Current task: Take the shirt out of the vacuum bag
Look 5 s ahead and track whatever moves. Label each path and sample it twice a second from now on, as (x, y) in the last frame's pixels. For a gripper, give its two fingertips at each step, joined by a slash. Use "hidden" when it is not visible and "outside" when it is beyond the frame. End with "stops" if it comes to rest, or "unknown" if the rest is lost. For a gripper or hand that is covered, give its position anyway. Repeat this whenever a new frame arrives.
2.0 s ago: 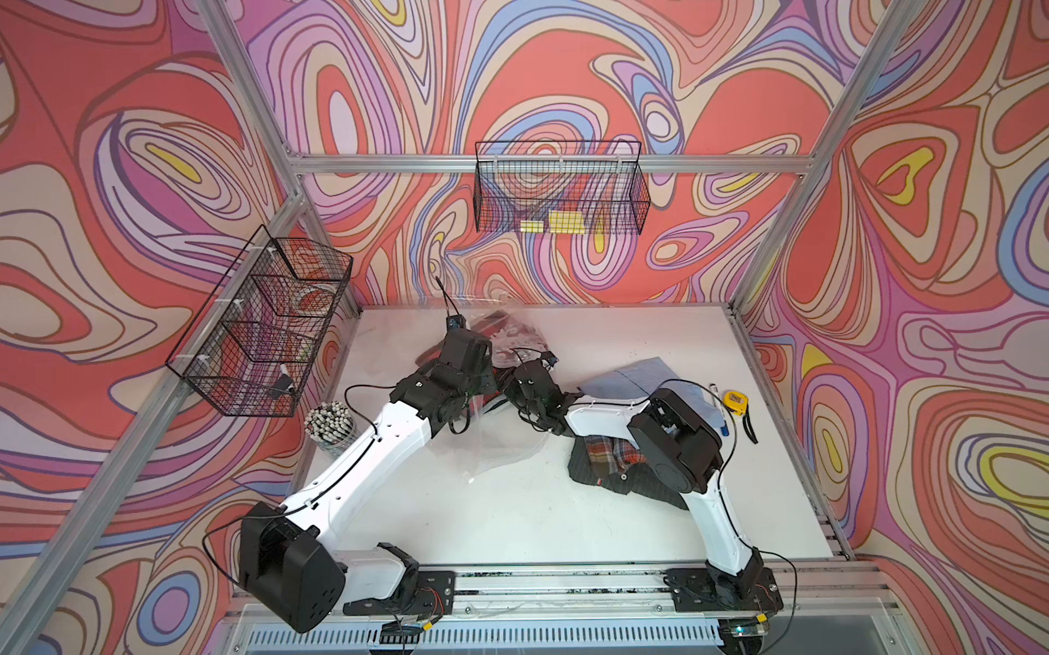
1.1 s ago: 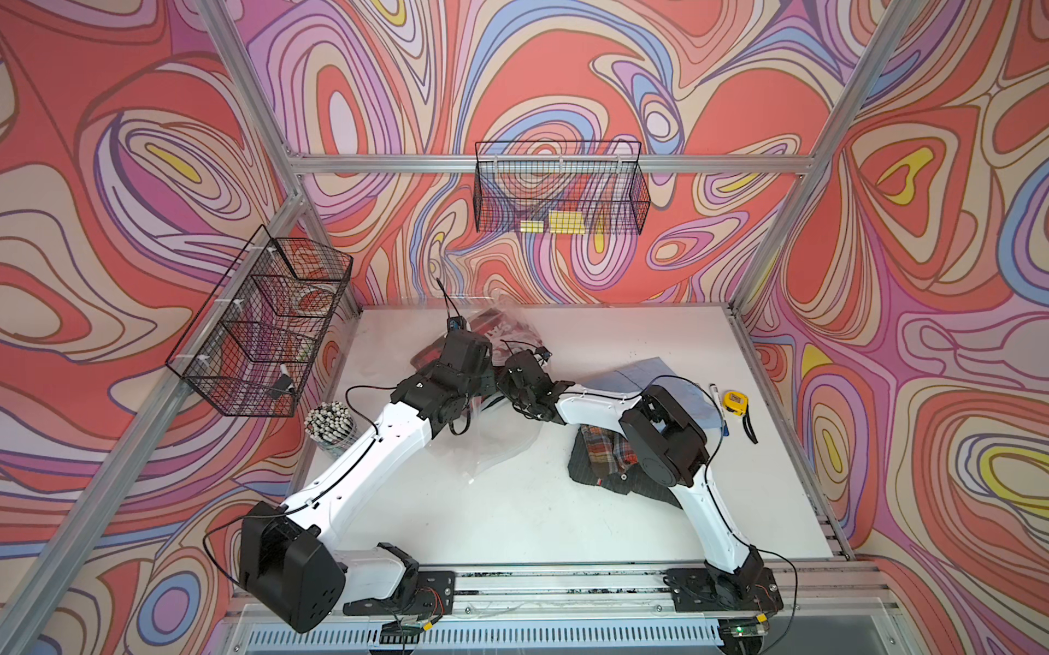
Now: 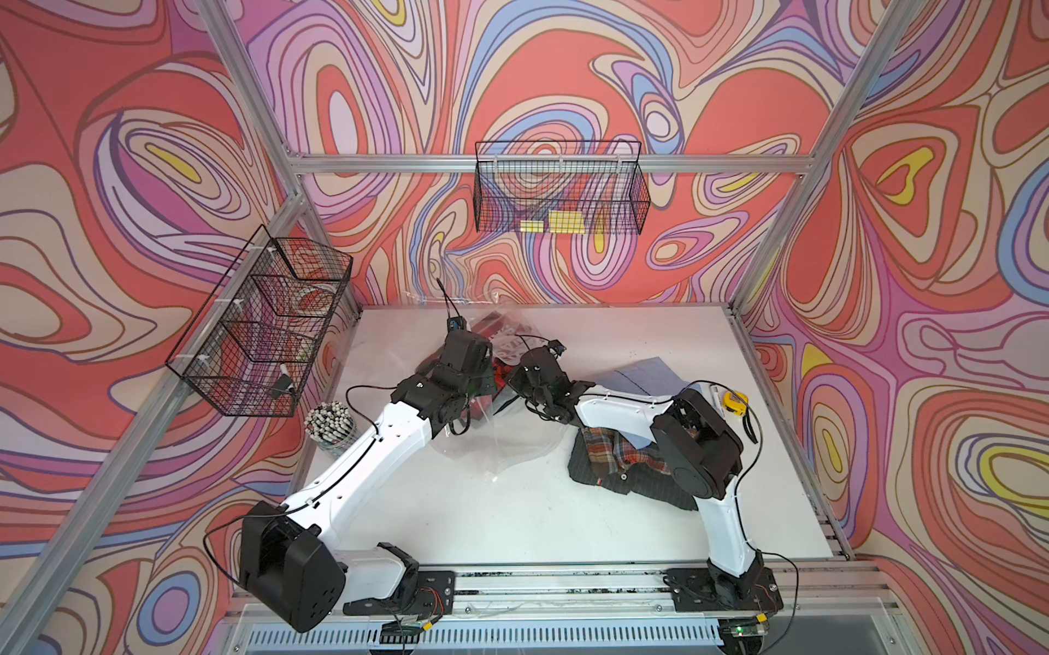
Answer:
red plaid shirt with white letters: (488, 365) (500, 378) (503, 383) (506, 383) (506, 382) (506, 385) (513, 396) (515, 407) (522, 413) (541, 412) (566, 408)
robot's right gripper: (510, 373)/(510, 373) (522, 384)/(523, 385) (519, 385)/(528, 393) (511, 394)/(524, 405) (513, 396)/(517, 400) (525, 383)/(525, 384) (534, 392)/(534, 392) (536, 391)/(537, 392) (540, 391)/(541, 392) (548, 385)/(549, 385) (581, 369)/(582, 370)

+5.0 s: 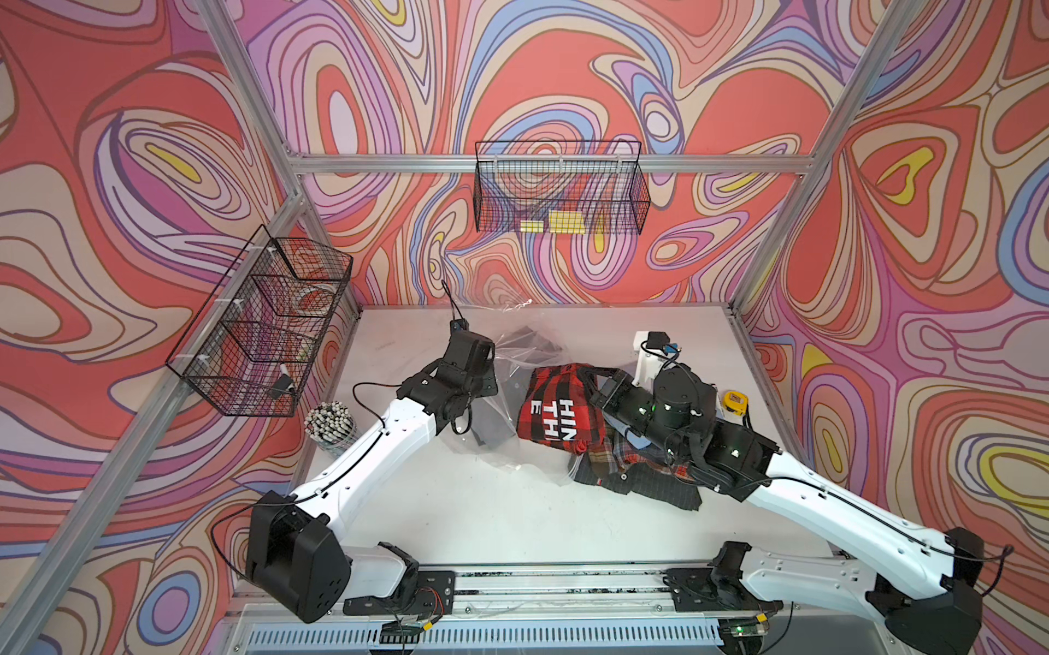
red plaid shirt with white letters: (566, 408) (623, 374) (659, 350) (669, 338) (648, 338) (636, 354) stops
robot's right gripper: (581, 369)/(582, 370) (655, 335)/(656, 335) (696, 296)/(697, 297) (680, 312)/(681, 313) (668, 297)/(669, 298) (648, 359)/(649, 360) (641, 348)/(661, 360) (617, 326)/(639, 339) (598, 342)/(622, 351) (591, 350)/(614, 359) (580, 333)/(599, 346)

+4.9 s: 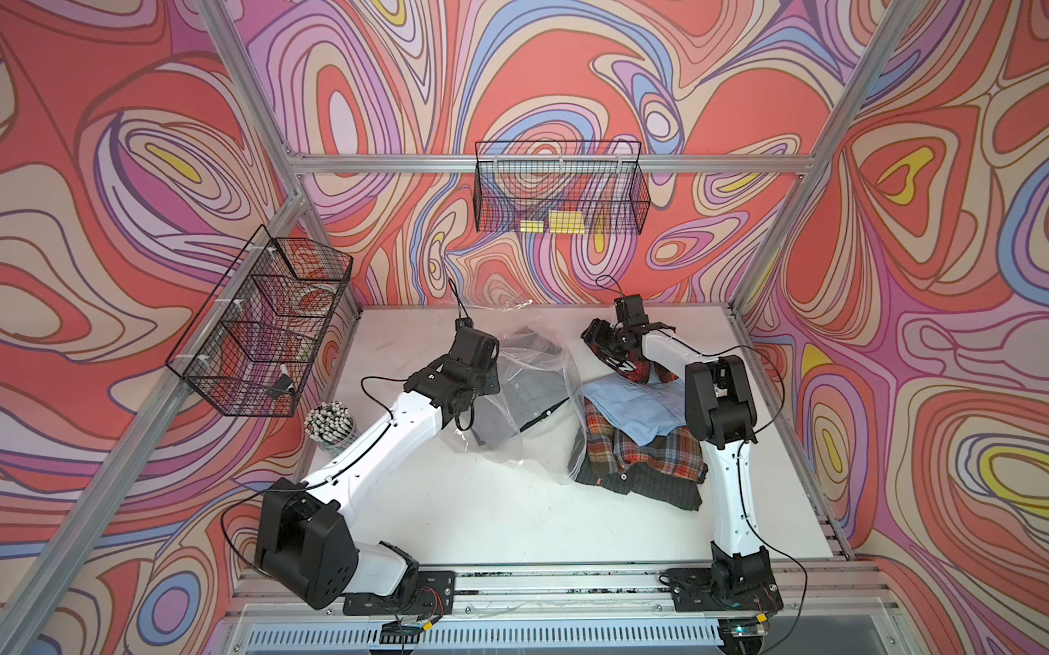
robot's right gripper: (581, 336)/(601, 348) (559, 323)/(578, 335) (631, 297)/(654, 309) (647, 327)/(667, 345) (655, 340)/(655, 365) (665, 338)/(661, 361) (669, 340)/(663, 363) (663, 348)/(656, 372) (660, 347)/(656, 370) (678, 350)/(677, 358) (697, 335)/(699, 344)

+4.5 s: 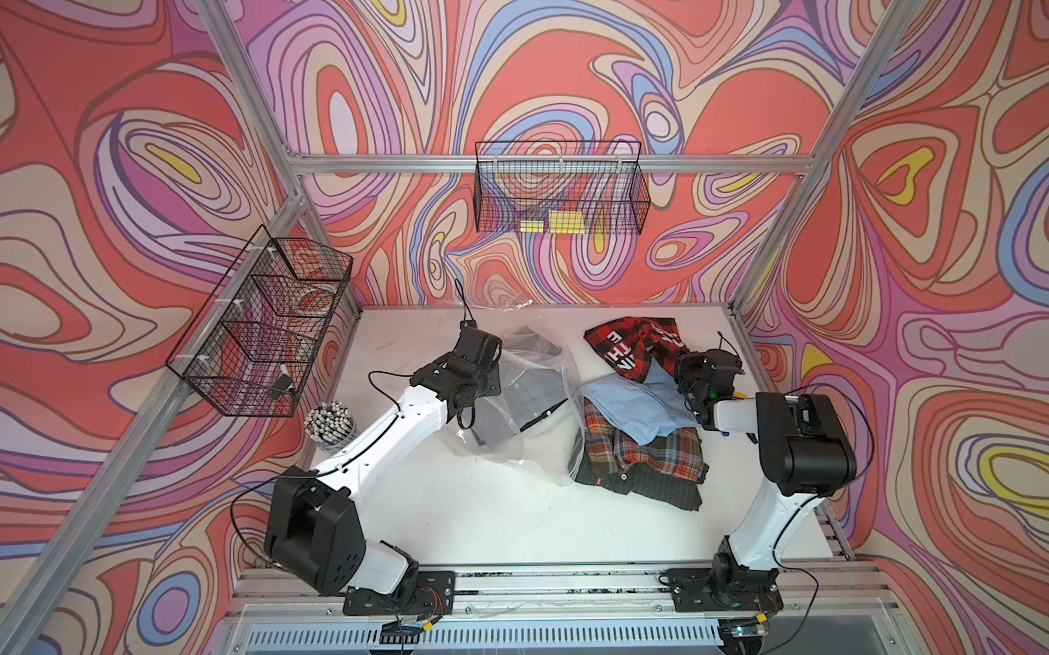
grey shirt: (520, 386) (520, 386) (520, 386) (520, 386) (520, 386) (518, 386) (517, 386) (516, 385) (514, 383) (507, 378) (497, 373)
black shirt: (523, 395) (523, 395) (523, 395) (523, 395) (523, 395) (522, 395) (520, 395) (518, 393) (515, 391) (507, 386) (498, 381)
robot's right gripper: (678, 350)/(677, 358) (697, 335)/(699, 344) (692, 320)/(700, 332) (644, 318)/(649, 330) (628, 322)/(638, 337) (570, 360)/(583, 371) (523, 418)/(542, 426) (533, 414)/(552, 426) (524, 397)/(539, 411) (516, 384)/(530, 397) (505, 384)/(514, 392)

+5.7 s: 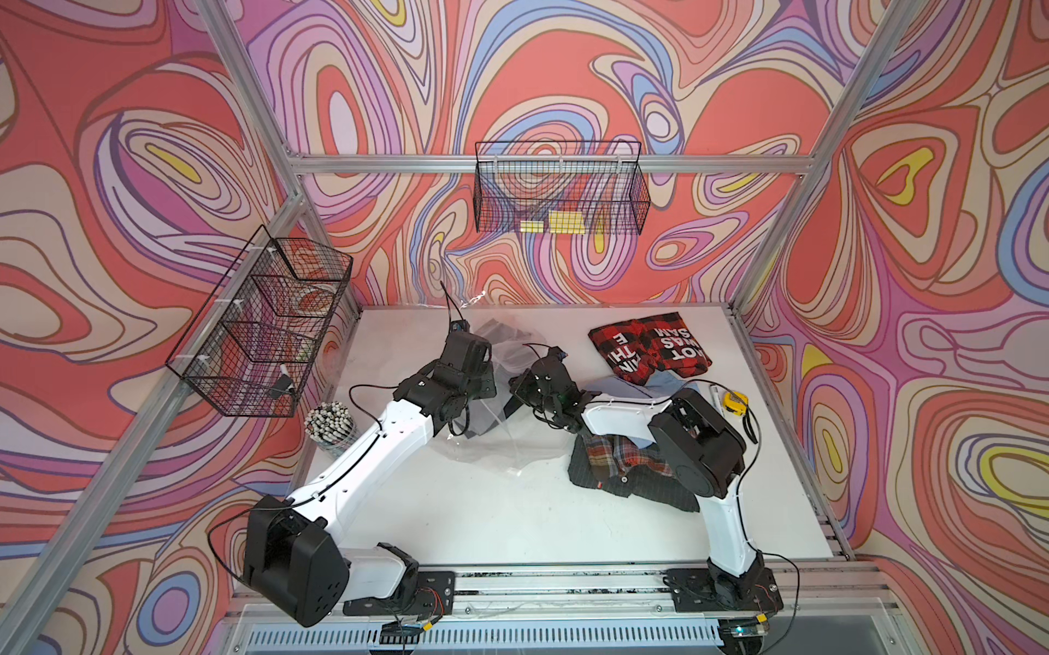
grey shirt: (498, 378) (511, 403) (527, 413) (543, 416) (556, 414) (570, 410) (596, 387) (626, 355) (636, 341) (649, 309) (665, 332)
robot's right gripper: (510, 381)/(512, 382) (525, 402)/(526, 403) (550, 396)/(551, 397) (574, 393)/(576, 394) (595, 384)/(596, 385) (609, 373)/(610, 374) (628, 350)/(629, 351) (649, 317)/(651, 318) (668, 305)/(669, 307) (683, 256)/(684, 258) (657, 375)/(658, 377)

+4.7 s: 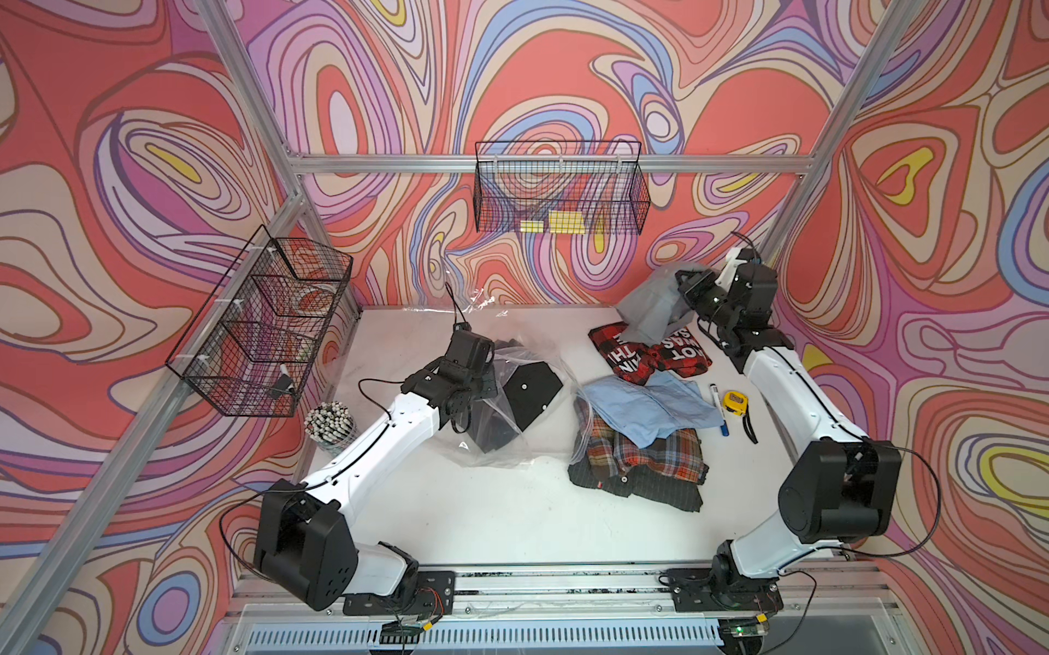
grey shirt: (661, 305) (669, 350) (674, 347) (676, 349) stops
robot's left gripper: (480, 377)/(480, 377) (485, 377)/(485, 377) (485, 379)/(494, 378) (480, 379)/(501, 377) (480, 380)/(501, 378) (480, 378)/(501, 376) (488, 376)/(488, 376) stops
robot's right gripper: (677, 274)/(678, 275) (672, 383)/(673, 385) (676, 356)/(691, 375) (689, 320)/(701, 340) (669, 322)/(680, 341) (653, 337)/(662, 356) (588, 350)/(603, 361) (520, 409)/(540, 418) (507, 409)/(527, 421) (505, 389)/(520, 403) (513, 395)/(513, 395)

